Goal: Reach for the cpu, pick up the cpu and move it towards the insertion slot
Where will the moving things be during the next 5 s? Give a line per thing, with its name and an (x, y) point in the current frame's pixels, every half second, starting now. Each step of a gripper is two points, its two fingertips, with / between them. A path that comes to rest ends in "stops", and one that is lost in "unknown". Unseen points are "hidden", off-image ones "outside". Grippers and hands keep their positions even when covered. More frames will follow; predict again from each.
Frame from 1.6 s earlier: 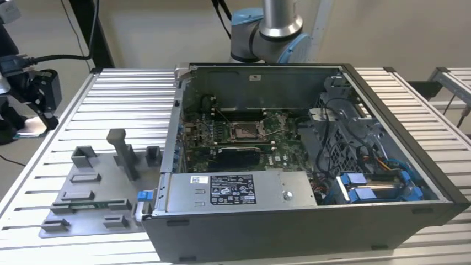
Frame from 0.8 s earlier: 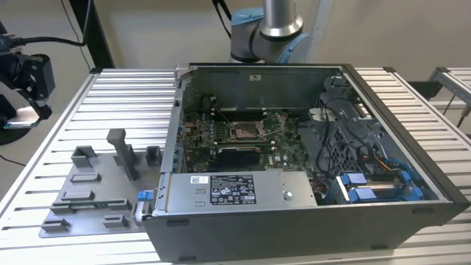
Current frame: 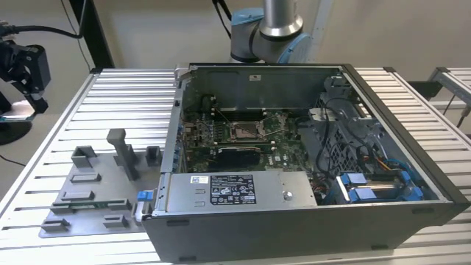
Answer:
square metallic CPU chip: (18, 111) (16, 108) (15, 106) (15, 106) (15, 106) (17, 106) (23, 105) (30, 105) (36, 105) (42, 105) (48, 105)
gripper: (31, 110)/(31, 110) (30, 107)/(30, 107) (28, 105)/(28, 105) (28, 105)/(28, 105) (28, 105)/(28, 105) (30, 105)/(30, 105) (36, 105)/(36, 105) (42, 105)/(42, 105) (47, 104)/(47, 104) (53, 104)/(53, 104) (61, 104)/(61, 104)

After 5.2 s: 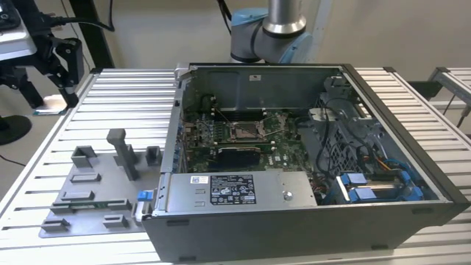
square metallic CPU chip: (51, 105) (60, 105) (68, 105) (76, 104) (84, 104) (92, 104) (100, 104) (109, 104) (119, 103) (129, 103) (140, 103)
gripper: (64, 104)/(64, 104) (72, 104)/(72, 104) (79, 104)/(79, 104) (87, 104)/(87, 104) (95, 103)/(95, 103) (102, 103)/(102, 103) (110, 103)/(110, 103) (118, 103)/(118, 103) (127, 103)/(127, 103) (138, 102)/(138, 102) (148, 102)/(148, 102)

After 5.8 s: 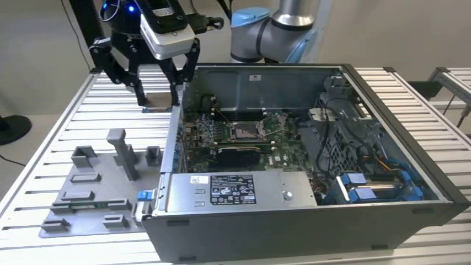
square metallic CPU chip: (158, 102) (167, 102) (177, 102) (187, 102) (196, 101) (208, 101) (217, 101) (227, 101) (238, 100) (245, 99) (251, 99)
gripper: (165, 102)/(165, 102) (175, 102)/(175, 102) (184, 101)/(184, 101) (193, 101)/(193, 101) (203, 101)/(203, 101) (212, 101)/(212, 101) (222, 100)/(222, 100) (231, 100)/(231, 100) (239, 100)/(239, 100) (248, 100)/(248, 100) (255, 100)/(255, 100)

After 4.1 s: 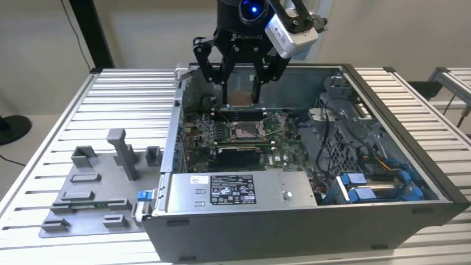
square metallic CPU chip: (240, 99) (246, 99) (252, 99) (253, 99) (254, 99) (254, 99) (254, 97) (253, 94) (252, 91) (251, 88) (251, 85)
gripper: (241, 100)/(241, 100) (250, 100)/(250, 100) (255, 100)/(255, 100) (257, 100)/(257, 100) (257, 100)/(257, 100) (257, 100)/(257, 100) (257, 99)/(257, 99) (256, 96)/(256, 96) (255, 92)/(255, 92) (254, 89)/(254, 89) (253, 85)/(253, 85)

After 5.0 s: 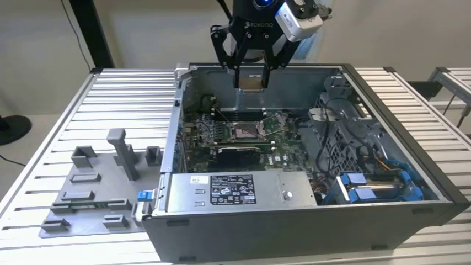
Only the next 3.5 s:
square metallic CPU chip: (251, 85) (250, 80) (251, 77) (254, 75) (255, 72) (255, 68) (256, 65) (256, 62)
gripper: (253, 85)/(253, 85) (252, 81)/(252, 81) (254, 78)/(254, 78) (257, 76)/(257, 76) (258, 73)/(258, 73) (259, 69)/(259, 69) (259, 65)/(259, 65) (259, 63)/(259, 63)

